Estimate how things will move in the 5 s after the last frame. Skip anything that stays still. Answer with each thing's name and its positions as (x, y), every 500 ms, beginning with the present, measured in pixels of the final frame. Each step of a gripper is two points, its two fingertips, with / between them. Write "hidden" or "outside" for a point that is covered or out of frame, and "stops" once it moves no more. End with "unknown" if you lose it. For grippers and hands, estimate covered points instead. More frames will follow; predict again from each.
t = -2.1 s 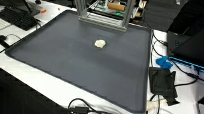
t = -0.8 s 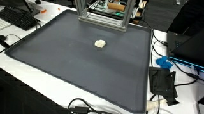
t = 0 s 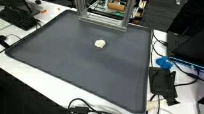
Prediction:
wooden dough roller: (116, 5) (116, 5) (116, 5) (116, 5) (116, 1) (119, 2) (121, 4) (119, 16) (110, 28) (104, 36) (101, 37)
black robot gripper: outside outside outside outside outside outside outside outside (105, 12)/(116, 14) (100, 19)/(111, 22) (98, 22)/(108, 25)

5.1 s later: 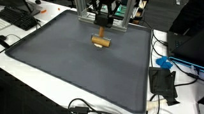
wooden dough roller: (101, 37) (102, 36) (102, 36) (102, 35) (102, 34) (102, 35) (103, 36) (103, 38) (103, 40) stops

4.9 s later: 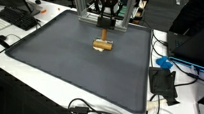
wooden dough roller: (103, 41) (103, 40) (103, 37) (103, 36) (103, 35) (103, 35) (102, 36) (100, 38) (98, 39) (97, 40) (96, 40)
black robot gripper: (100, 25)/(111, 27) (99, 24)/(110, 26) (99, 22)/(110, 24) (99, 21)/(110, 23) (99, 21)/(109, 23) (99, 21)/(109, 23) (99, 22)/(108, 25) (97, 23)/(106, 26) (96, 23)/(104, 27) (95, 24)/(103, 28) (94, 24)/(102, 28)

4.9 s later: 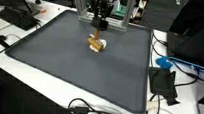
wooden dough roller: (96, 40) (98, 38) (100, 37) (102, 35) (101, 32) (101, 29) (101, 24) (103, 15) (108, 7) (112, 4) (115, 4)
black robot gripper: (94, 24)/(101, 28) (95, 23)/(104, 26) (97, 22)/(106, 25) (98, 20)/(108, 23) (97, 17)/(107, 20) (97, 14)/(106, 17) (97, 8)/(106, 11) outside outside outside outside

